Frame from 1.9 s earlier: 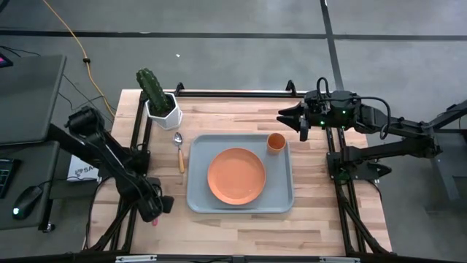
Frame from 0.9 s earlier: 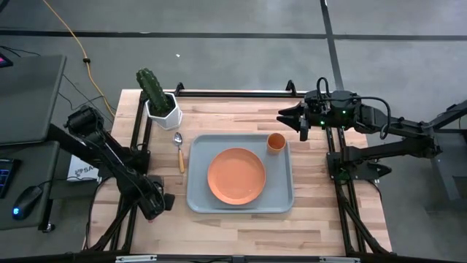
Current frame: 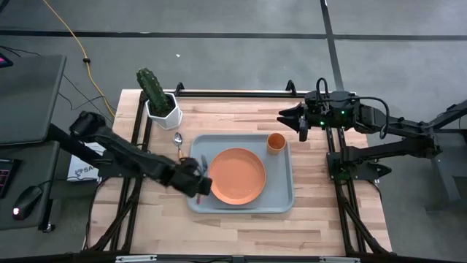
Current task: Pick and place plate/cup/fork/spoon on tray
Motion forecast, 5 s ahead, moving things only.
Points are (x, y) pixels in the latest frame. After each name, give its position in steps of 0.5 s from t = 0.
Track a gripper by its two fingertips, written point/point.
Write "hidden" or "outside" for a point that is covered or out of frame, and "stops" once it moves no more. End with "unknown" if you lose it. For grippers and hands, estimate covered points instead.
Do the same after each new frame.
robot's left gripper: (202, 186)/(202, 186) (202, 176)/(203, 176) (208, 177)/(209, 177) (208, 175)/(209, 176) (207, 178)/(208, 178) (206, 179)/(210, 179) (202, 178)/(208, 179) (200, 171)/(206, 172) (200, 180)/(201, 180) (196, 190)/(196, 190) (198, 193)/(198, 193)

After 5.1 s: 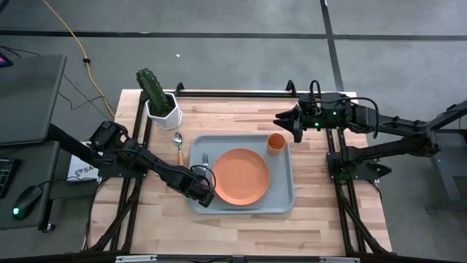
spoon with orange handle: (180, 153) (180, 153) (180, 153) (180, 153) (180, 153) (180, 153) (180, 153) (178, 153) (184, 147) (192, 150) (191, 176)
robot's left gripper: (197, 193)/(197, 193) (201, 194)/(201, 194) (202, 194)/(202, 194) (201, 172)/(201, 172) (183, 144)/(186, 144) (173, 152)/(181, 151) (176, 155)/(184, 154) (177, 155)/(179, 155) (181, 152)/(182, 152) (193, 143)/(193, 143) (191, 180)/(192, 180)

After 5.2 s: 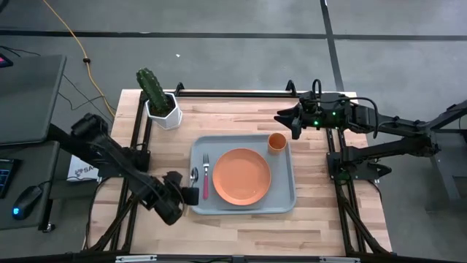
spoon with orange handle: (190, 191) (191, 191) (201, 183) (200, 181) stops
robot's left gripper: (191, 193)/(192, 193) (191, 194)/(192, 194) (200, 187)/(201, 187) (196, 181)/(196, 181) (199, 182)/(200, 182) (200, 179)/(201, 179) (200, 177)/(201, 177) (201, 180)/(202, 180) (200, 180)/(203, 180) (198, 180)/(205, 180) (203, 173)/(210, 174)

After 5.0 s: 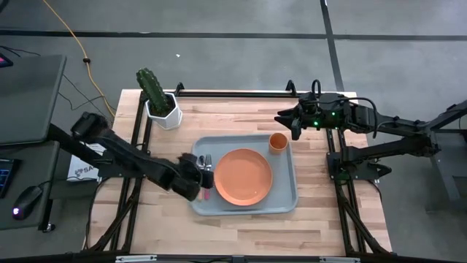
robot's left gripper: (203, 173)/(210, 174) (199, 137)/(199, 146) (168, 123)/(168, 124) (166, 119)/(166, 120) stops
robot's right gripper: (275, 118)/(278, 114) (274, 112)/(276, 108) (273, 112)/(275, 107) (273, 112)/(275, 107) (274, 115)/(276, 110) (302, 155)/(302, 155) (296, 175)/(296, 175) (295, 179)/(295, 179) (293, 181)/(293, 181) (300, 176)/(300, 176) (276, 157)/(276, 157)

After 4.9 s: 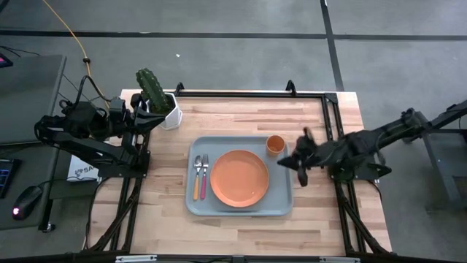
robot's left gripper: (166, 117)/(166, 118) (166, 117)/(166, 118) (166, 117)/(166, 118) (166, 122)/(166, 123) (163, 124)/(163, 124) (170, 130)/(170, 130) (168, 125)/(168, 125) (167, 133)/(167, 133) (169, 137)/(169, 137) (171, 143)/(171, 143) (180, 150)/(180, 150)
robot's right gripper: (279, 164)/(279, 164) (278, 134)/(278, 134) (279, 127)/(279, 127) (279, 127)/(279, 127) (279, 126)/(279, 126) (278, 128)/(278, 128) stops

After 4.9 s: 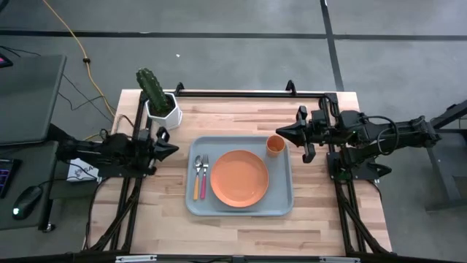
robot's left gripper: (176, 147)/(176, 147) (180, 151)/(180, 151) (184, 156)/(184, 156) stops
robot's right gripper: (277, 131)/(277, 131) (276, 132)/(276, 132) (276, 134)/(276, 134) (277, 134)/(277, 134) (281, 136)/(281, 136) (299, 137)/(299, 137) (316, 137)/(316, 137) (320, 138)/(320, 138) (311, 145)/(311, 145) (301, 148)/(301, 148) (297, 148)/(297, 148)

